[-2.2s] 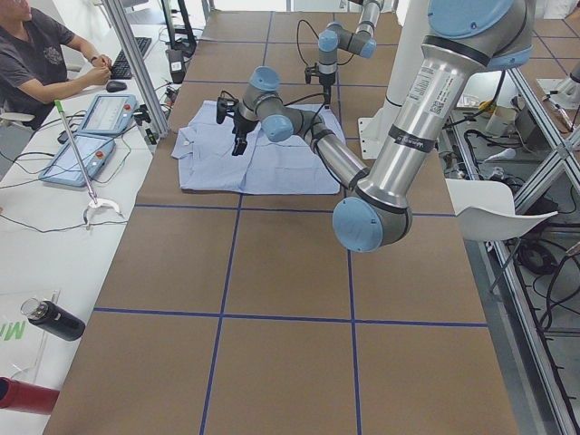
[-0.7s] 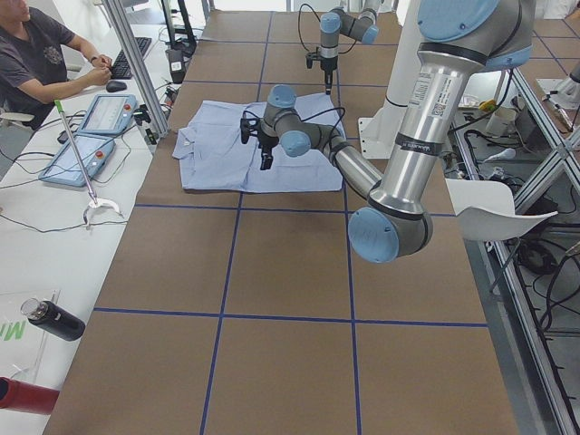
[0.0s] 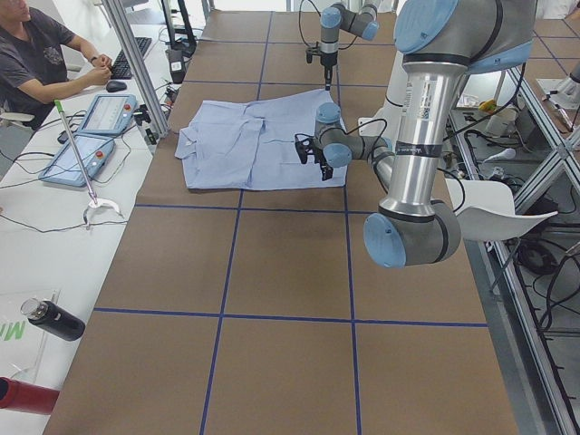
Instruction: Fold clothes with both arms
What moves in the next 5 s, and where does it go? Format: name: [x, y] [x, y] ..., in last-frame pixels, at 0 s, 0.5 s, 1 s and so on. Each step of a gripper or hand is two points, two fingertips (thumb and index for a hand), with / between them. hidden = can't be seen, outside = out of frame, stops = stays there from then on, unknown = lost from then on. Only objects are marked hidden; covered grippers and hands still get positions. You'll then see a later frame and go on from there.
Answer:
light blue shirt: [262, 145] [262, 145] [262, 145] [262, 145] [262, 145] [263, 144] [267, 142] [276, 138] [284, 134] [299, 128] [296, 129]
robot's left gripper: [321, 180]/[314, 163] [335, 185]/[328, 171] [338, 189]/[332, 177] [339, 190]/[334, 180] [343, 185]/[340, 180] [343, 182]/[343, 182] [343, 181]/[343, 181] [348, 168]/[348, 167] [368, 155]/[368, 155] [379, 148]/[379, 148] [371, 148]/[371, 148]
robot's right gripper: [328, 91]/[328, 91] [328, 91]/[328, 91] [328, 91]/[328, 91] [327, 90]/[327, 90] [326, 90]/[326, 90] [327, 90]/[327, 90] [326, 88]/[326, 88] [333, 81]/[333, 81] [350, 73]/[350, 73] [364, 67]/[364, 67] [352, 70]/[352, 70]

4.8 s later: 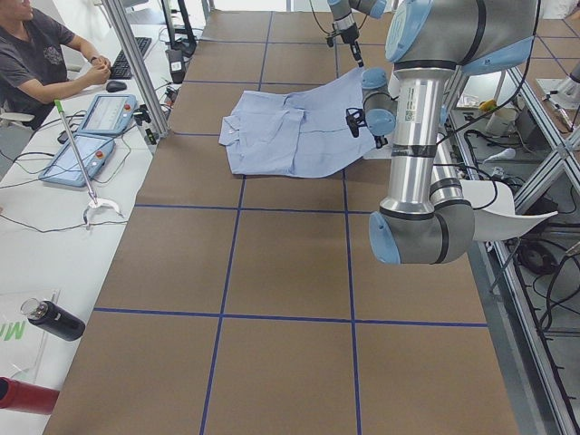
light blue shirt: [300, 128] [291, 130] [282, 132] [274, 131] [269, 131] [266, 131] [264, 131] [263, 131] stops
robot's left gripper: [378, 148]/[378, 148] [350, 143]/[350, 143] [314, 141]/[314, 141] [279, 148]/[279, 148] [256, 150]/[256, 150] [239, 152]/[239, 152] [230, 160]/[230, 160] [228, 165]/[228, 165] [228, 165]/[228, 165] [228, 166]/[228, 162] [228, 170]/[226, 154]
robot's right gripper: [361, 68]/[361, 68] [334, 74]/[334, 74] [302, 77]/[303, 77] [271, 71]/[271, 71] [257, 71]/[257, 71] [247, 73]/[247, 73] [241, 79]/[241, 79] [242, 79]/[242, 79] [242, 79]/[242, 79] [242, 80]/[243, 80] [241, 79]/[246, 73]

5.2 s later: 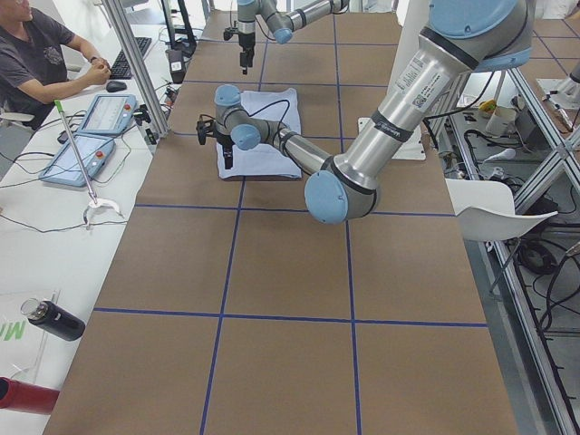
light blue shirt: [259, 134] [259, 134] [259, 134] [259, 134] [259, 134] [273, 127] [289, 118] [304, 110] [316, 108] [328, 106] [329, 106]
robot's left gripper: [228, 169]/[226, 151] [229, 161]/[227, 143] [230, 156]/[228, 138] [231, 155]/[229, 136] [231, 154]/[229, 136] [231, 155]/[229, 136] [232, 152]/[230, 133] [234, 151]/[231, 132] [237, 150]/[233, 131] [240, 148]/[237, 129] [259, 143]/[257, 124]
robot's right gripper: [245, 76]/[250, 70] [268, 75]/[272, 68] [288, 88]/[290, 80] [293, 95]/[294, 88] [294, 95]/[294, 92] [294, 92]/[294, 92] [314, 78]/[314, 78] [346, 75]/[346, 75] [377, 77]/[377, 77] [382, 79]/[382, 77] [352, 78]/[355, 72]

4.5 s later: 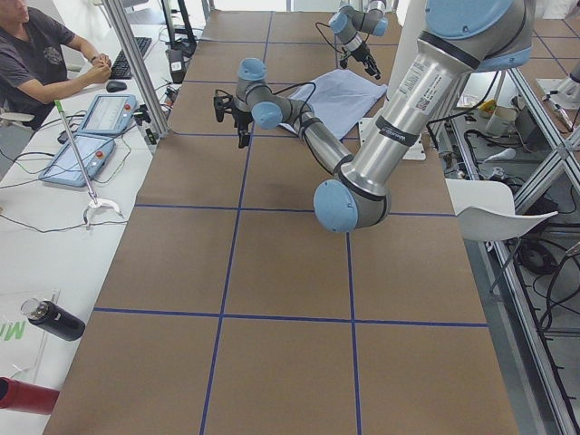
robot's left gripper: [240, 148]/[237, 129] [262, 143]/[259, 124] [306, 142]/[301, 124] [327, 149]/[321, 133] [328, 154]/[322, 139] [327, 153]/[322, 141] [326, 153]/[322, 143] [326, 153]/[322, 143] [327, 155]/[322, 142] [327, 155]/[322, 143] [325, 150]/[324, 147]
robot's right gripper: [381, 79]/[381, 77] [349, 78]/[352, 71] [306, 58]/[312, 56] [293, 45]/[299, 46] stops

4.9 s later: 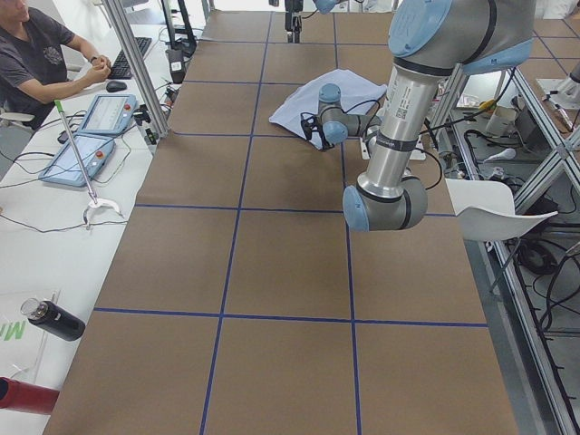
light blue shirt: [328, 107] [322, 109] [316, 112] [299, 116] [283, 120] [271, 123] [267, 124] stops
hand on the right: [102, 64]/[110, 67] [102, 64]/[109, 67] [102, 64]/[109, 67] [102, 64]/[109, 67] [102, 64]/[109, 68] [102, 64]/[110, 68] [102, 64]/[110, 68] [102, 64]/[110, 68] [102, 64]/[110, 68] [102, 64]/[110, 68] [78, 43]/[81, 43]
robot's left gripper: [325, 151]/[324, 147] [321, 146]/[321, 146] [291, 146]/[291, 146] [250, 144]/[250, 144] [224, 133]/[224, 133] [210, 132]/[210, 132] [205, 124]/[205, 124] [203, 130]/[202, 117] [221, 141]/[219, 121] [259, 147]/[254, 128] [302, 147]/[294, 129]
robot's right gripper: [291, 44]/[297, 45] [290, 43]/[297, 44] [289, 41]/[296, 42] [288, 39]/[294, 40] [285, 38]/[292, 39] [284, 37]/[290, 38] [283, 36]/[289, 37] [282, 36]/[289, 37] [282, 38]/[289, 39] [283, 41]/[290, 41] [284, 44]/[290, 44]

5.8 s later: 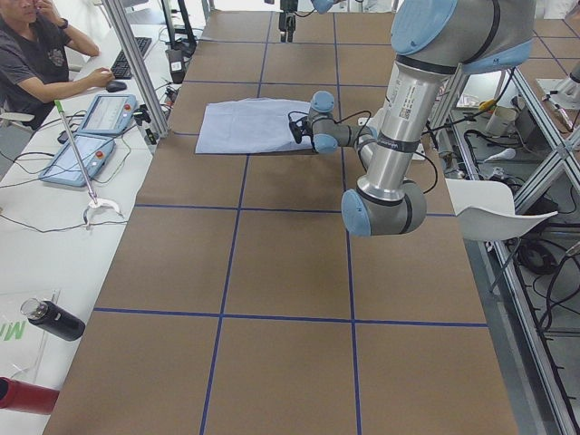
hand on the right: [38, 9]/[35, 3] [38, 8]/[34, 2] [41, 10]/[37, 4] [81, 44]/[83, 44] [103, 64]/[109, 67] stops
robot's left gripper: [312, 151]/[305, 135] [316, 151]/[310, 137] [321, 147]/[316, 136] [324, 149]/[319, 139] [322, 145]/[321, 143] stops
robot's right gripper: [284, 44]/[290, 44] [284, 44]/[290, 44] [284, 44]/[290, 44] [284, 44]/[290, 44] [284, 46]/[290, 45] [291, 65]/[298, 62] [304, 94]/[313, 89] [311, 112]/[321, 105] [312, 117]/[322, 109] stops

